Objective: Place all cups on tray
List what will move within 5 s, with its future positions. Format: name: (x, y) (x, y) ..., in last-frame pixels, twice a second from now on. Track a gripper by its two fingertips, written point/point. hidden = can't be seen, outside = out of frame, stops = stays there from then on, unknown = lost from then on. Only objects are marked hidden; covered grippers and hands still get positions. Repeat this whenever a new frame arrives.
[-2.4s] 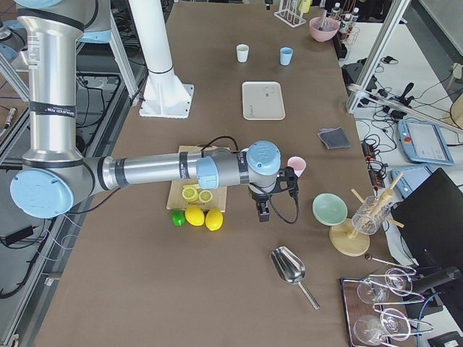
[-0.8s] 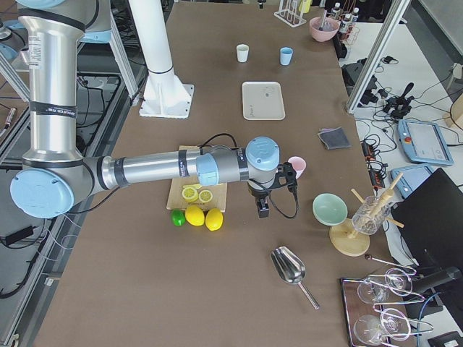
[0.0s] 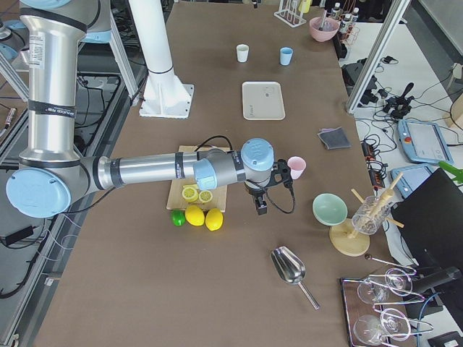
pale green cup: hidden hidden hidden (248, 160) (251, 153) (254, 144) (257, 119) (260, 102) stops
cream white cup: (242, 53) (242, 53) (242, 53) (242, 53) (242, 53) (242, 53) (242, 53) (242, 53) (242, 53) (243, 53) (249, 62)
right gripper: (259, 214)/(265, 213) (252, 196)/(258, 196) (248, 180)/(253, 180) (246, 168)/(251, 168) (249, 160)/(254, 160) (253, 153)/(258, 153) (255, 125)/(259, 125) (259, 107)/(263, 107) (266, 112)/(269, 113) (273, 119)/(276, 120) (281, 146)/(286, 147)
left gripper: (255, 8)/(257, 8) (254, 8)/(256, 8) (253, 7)/(256, 7) (254, 8)/(256, 8) (256, 8)/(258, 8) (258, 7)/(260, 7) (252, 25)/(254, 25) (247, 39)/(249, 39) (244, 45)/(246, 45) (241, 51)/(244, 51) (248, 58)/(250, 58)

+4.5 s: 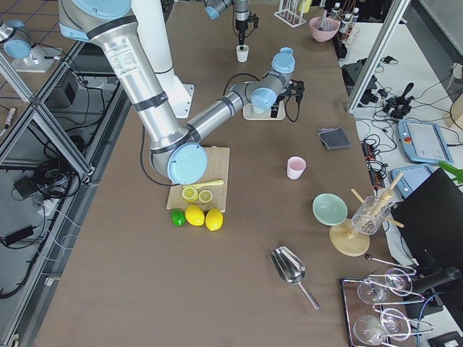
pink cup: (296, 168) (296, 168) (296, 168) (296, 164) (298, 155) (299, 147) (289, 124) (280, 101) (279, 103) stops
cream white cup: (242, 53) (248, 61) (254, 69) (259, 76) (261, 81) (263, 86) hidden hidden hidden (260, 86) (260, 86)
right gripper: (272, 117)/(276, 118) (280, 144)/(285, 144) (289, 170)/(294, 171) (294, 178)/(299, 178) (296, 165)/(301, 166) (298, 153)/(302, 154) (287, 128)/(291, 130) (276, 105)/(279, 106) (277, 110)/(280, 111) (278, 115)/(282, 116) (281, 120)/(285, 120)
left gripper: (241, 50)/(243, 50) (247, 58)/(249, 58) (254, 65)/(256, 65) (259, 67)/(262, 67) (265, 62)/(267, 62) (270, 57)/(272, 57) (276, 49)/(279, 49) (283, 41)/(286, 41) (284, 45)/(286, 45) (285, 50)/(287, 50) (287, 53)/(289, 53)

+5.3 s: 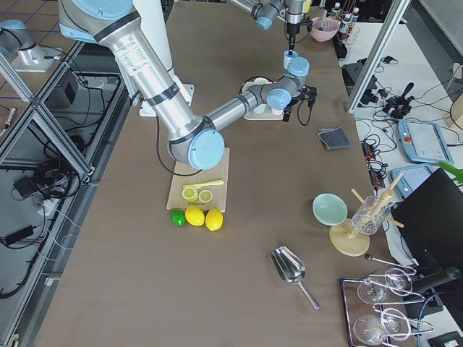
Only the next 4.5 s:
light blue cup: (290, 59) (279, 75) (274, 82) stops
right gripper: (284, 121)/(287, 121) (287, 135)/(291, 136) (290, 144)/(294, 144) (292, 164)/(296, 164) (293, 187)/(299, 187) (284, 210)/(289, 210) (271, 233)/(277, 232) (262, 250)/(268, 249) (260, 253)/(266, 252) (258, 256)/(264, 255)
left gripper: (289, 55)/(292, 55) (278, 70)/(280, 70) (275, 76)/(277, 76) (273, 61)/(276, 61) (272, 39)/(275, 39) (266, 26)/(269, 26) (259, 16)/(262, 16) (254, 9)/(257, 9) stops

